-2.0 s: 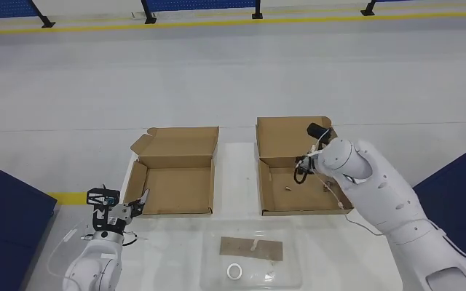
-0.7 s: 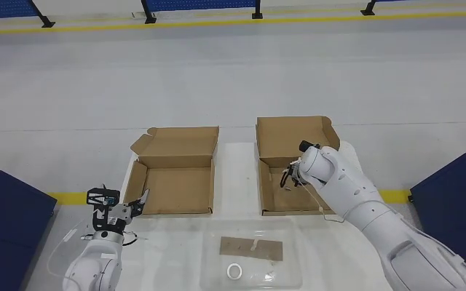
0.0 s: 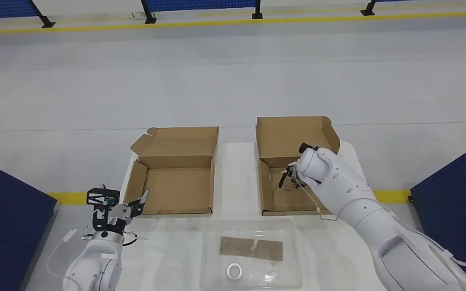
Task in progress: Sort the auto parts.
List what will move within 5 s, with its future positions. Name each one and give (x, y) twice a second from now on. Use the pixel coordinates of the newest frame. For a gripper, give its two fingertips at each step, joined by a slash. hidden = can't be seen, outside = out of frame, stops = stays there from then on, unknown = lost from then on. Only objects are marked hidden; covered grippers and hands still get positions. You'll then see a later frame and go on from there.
left gripper: (103, 185)/(149, 189) (103, 185)/(149, 189) (103, 185)/(149, 189) (103, 185)/(149, 189) (103, 185)/(149, 189) (103, 185)/(149, 189) (109, 185)/(153, 192) (137, 187)/(173, 207) (165, 189)/(194, 222) (189, 202)/(207, 242) (213, 216)/(223, 259)
right gripper: (291, 177)/(298, 187) (292, 176)/(303, 189) (292, 174)/(308, 191) (293, 173)/(314, 194) (306, 188)/(315, 205) (320, 199)/(314, 212) (329, 204)/(317, 216) stops

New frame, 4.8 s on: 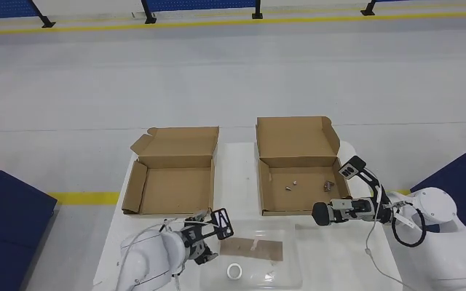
left gripper: (208, 212)/(218, 255) (221, 222)/(229, 266) (228, 235)/(234, 276) (231, 243)/(234, 281) (232, 246)/(234, 282) (233, 249)/(236, 284) (234, 252)/(236, 283) (234, 258)/(235, 279) (235, 259)/(236, 275) (236, 258)/(236, 273) (237, 258)/(237, 271)

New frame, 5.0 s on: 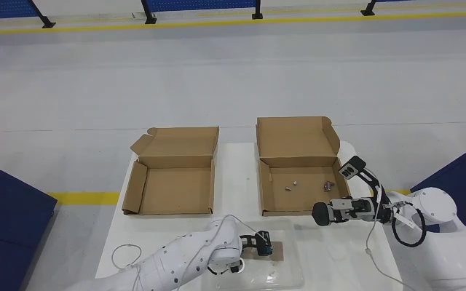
silver metal ring: (237, 265) (240, 262) (248, 260) (261, 256) (263, 255) (261, 256) (260, 247) (250, 235) (223, 224) (200, 212) (185, 199)
left gripper: (237, 258)/(237, 271) (240, 255)/(240, 268) (249, 252)/(247, 267) (263, 246)/(260, 260) (266, 242)/(261, 257) (266, 238)/(260, 256) (264, 228)/(258, 243) (255, 213)/(248, 227) (231, 201)/(223, 215) (207, 189)/(201, 205) (189, 179)/(186, 194)

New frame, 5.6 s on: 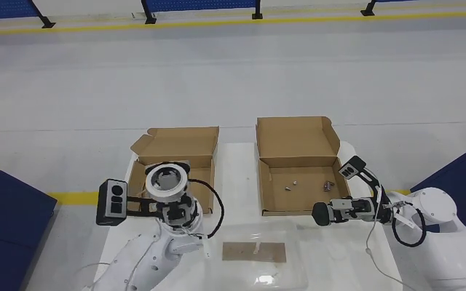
silver metal ring: (167, 183) (149, 180) (189, 186) (185, 191) (181, 195) (186, 196) (218, 186) (217, 177) (210, 158) (201, 152) (181, 164)
left gripper: (167, 167)/(167, 181) (152, 162)/(151, 177) (189, 171)/(189, 184) (185, 175)/(185, 188) (182, 179)/(181, 192) (186, 180)/(185, 194) (217, 172)/(216, 186) (211, 168)/(214, 179) (201, 152)/(208, 161) (193, 148)/(199, 156) (175, 159)/(181, 167)

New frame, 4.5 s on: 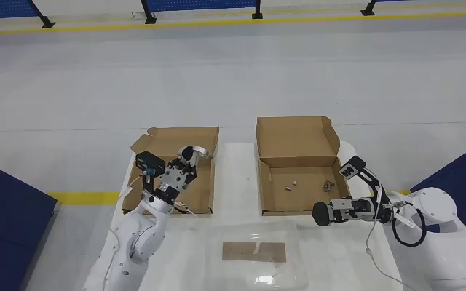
silver metal ring: (201, 152) (181, 164) (181, 172) (180, 180) (180, 185) (181, 188) (181, 187) (180, 186) (177, 187) (177, 189) (178, 191)
left gripper: (193, 148)/(199, 156) (175, 159)/(181, 167) (176, 167)/(181, 175) (177, 175)/(181, 182) (179, 179)/(181, 186) (179, 182)/(181, 190) (180, 181)/(181, 189) (179, 180)/(180, 188) (176, 180)/(177, 188) (177, 183)/(177, 191) (178, 185)/(177, 193)

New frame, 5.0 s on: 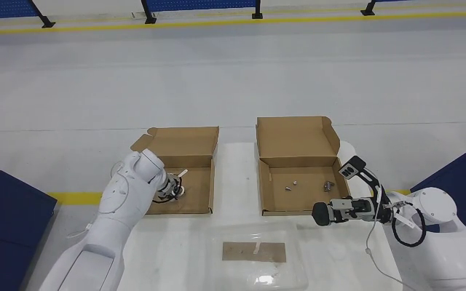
left gripper: (178, 185)/(177, 193) (181, 183)/(175, 195) (186, 179)/(172, 198) (191, 175)/(170, 201) (198, 171)/(177, 199) (207, 177)/(184, 204) (217, 189)/(192, 205) (227, 201)/(204, 199) (237, 212)/(215, 194) stops

